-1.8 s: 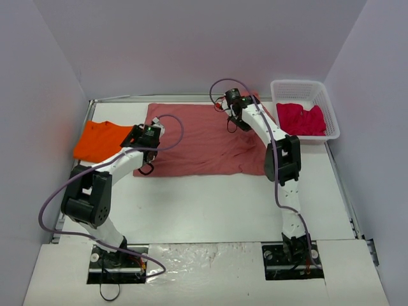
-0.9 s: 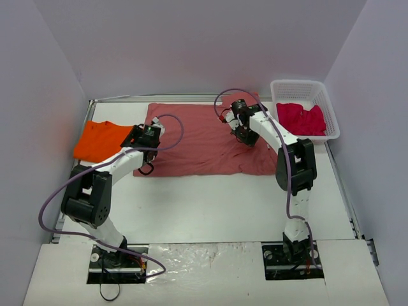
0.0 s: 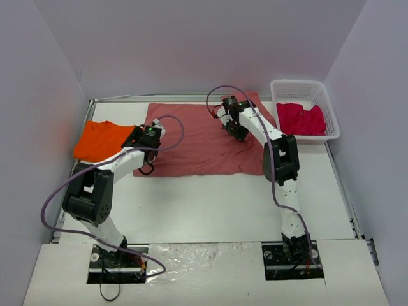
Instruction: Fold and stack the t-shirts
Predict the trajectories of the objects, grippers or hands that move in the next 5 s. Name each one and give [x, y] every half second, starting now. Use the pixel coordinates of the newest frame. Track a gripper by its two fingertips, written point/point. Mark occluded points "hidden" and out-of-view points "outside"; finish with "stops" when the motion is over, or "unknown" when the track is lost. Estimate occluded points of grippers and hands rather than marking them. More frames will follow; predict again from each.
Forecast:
robot's left gripper: [124, 147]/[136, 155] [124, 148]/[136, 156] [124, 148]/[136, 156] [125, 150]/[137, 158] [135, 162]/[138, 164] [140, 171]/[140, 171] [139, 173]/[139, 173] [139, 173]/[139, 173] [139, 174]/[139, 174] [139, 175]/[139, 175] [136, 182]/[136, 182]
robot's right gripper: [241, 142]/[241, 142] [238, 145]/[238, 145] [233, 143]/[233, 143] [227, 140]/[227, 140] [240, 115]/[241, 114] [254, 143]/[254, 143] [263, 161]/[263, 161] [271, 172]/[271, 172] [276, 172]/[276, 172] [280, 171]/[280, 171] [280, 173]/[280, 173]

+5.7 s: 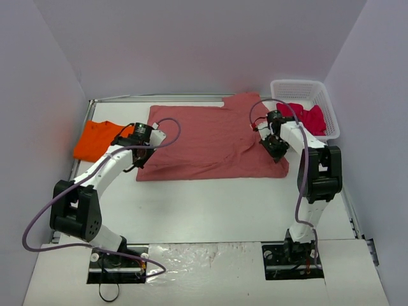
salmon pink t-shirt: [214, 141] [214, 141] [214, 141] [214, 141] [213, 145] [211, 152] [210, 156] [210, 159] [210, 161] stops
robot's left gripper: [136, 164]/[136, 164] [143, 168]/[143, 168] [150, 172]/[150, 172] [151, 170]/[151, 170] [147, 179]/[147, 179] [144, 187]/[144, 187] [141, 191]/[141, 191] [140, 196]/[140, 196] [137, 200]/[137, 200] [145, 153]/[146, 153] [146, 135]/[146, 135]
robot's right gripper: [275, 163]/[275, 163] [272, 157]/[272, 157] [271, 164]/[271, 164] [271, 169]/[271, 169] [271, 172]/[271, 172] [272, 182]/[272, 182] [276, 191]/[276, 191] [277, 194]/[277, 194] [279, 197]/[279, 197] [271, 160]/[273, 159] [260, 135]/[261, 134]

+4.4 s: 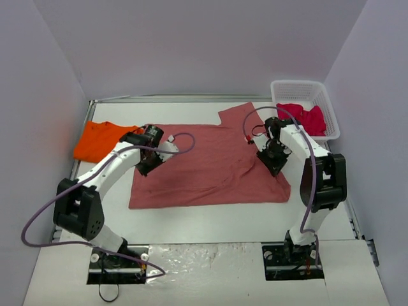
robot's left gripper: [142, 174]/[142, 174] [147, 139]/[147, 139] [149, 117]/[152, 119] [144, 113]/[150, 116] [144, 123]/[148, 125] [141, 125]/[146, 127] [143, 127]/[147, 129] [148, 128]/[148, 128] [153, 131]/[153, 131] [151, 131]/[151, 131] [149, 133]/[149, 133]
robot's right gripper: [274, 176]/[275, 175] [263, 138]/[265, 137] [257, 138]/[259, 136] [260, 137]/[262, 135] [261, 142]/[264, 140] [261, 141]/[263, 140] [261, 144]/[263, 143] [261, 144]/[263, 143] [261, 129]/[264, 127] [254, 107]/[269, 100] [243, 104]/[258, 99]

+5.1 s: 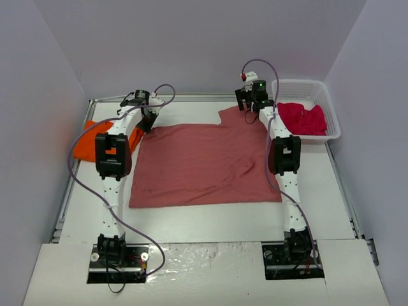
robot's left gripper: [149, 133]/[149, 133] [149, 133]/[149, 133] [149, 133]/[149, 133] [149, 133]/[149, 133] [149, 133]/[149, 133] [146, 125]/[146, 125] [146, 130]/[146, 130] [145, 126]/[145, 126] [143, 129]/[143, 129] [141, 134]/[141, 134] [139, 135]/[139, 135]
robot's right gripper: [241, 104]/[256, 99] [245, 101]/[258, 98] [245, 106]/[257, 103] [246, 106]/[252, 104] [248, 105]/[248, 105] [248, 106]/[248, 106] [253, 103]/[253, 103] [254, 98]/[254, 98] [256, 97]/[256, 97] [258, 105]/[258, 105] [261, 106]/[261, 106]

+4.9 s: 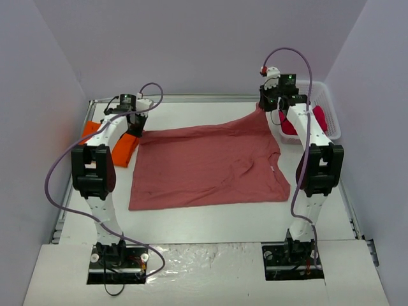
salmon pink t-shirt: [209, 166] [208, 168] [208, 171] [208, 173] [208, 174] stops
robot's left gripper: [139, 136]/[139, 136] [137, 139]/[137, 139] [138, 148]/[138, 148] [136, 146]/[136, 146] [135, 149]/[135, 149] [134, 153]/[134, 153] [135, 156]/[135, 156] [136, 162]/[136, 162] [133, 167]/[137, 170] [131, 168]/[135, 171] [131, 161]/[136, 164]
robot's right gripper: [260, 105]/[260, 105] [262, 116]/[262, 116] [262, 124]/[262, 124] [263, 130]/[263, 130] [264, 133]/[264, 133] [264, 142]/[264, 142] [263, 148]/[263, 148] [263, 157]/[263, 157] [261, 165]/[261, 165] [260, 169]/[260, 169] [258, 169]/[258, 169]

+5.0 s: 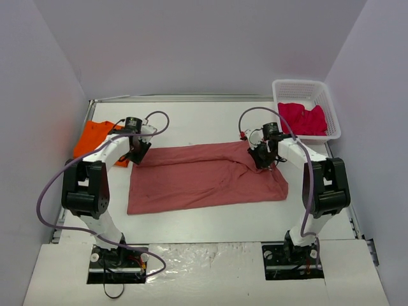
robot's right gripper: [257, 168]/[257, 168] [256, 170]/[256, 170] [262, 175]/[266, 170] [252, 159]/[257, 155] [243, 155]/[246, 152] [242, 160]/[245, 157] [242, 157]/[246, 154] [244, 157]/[244, 157] [246, 151]/[246, 151] [247, 154]/[247, 154] [244, 161]/[244, 161]

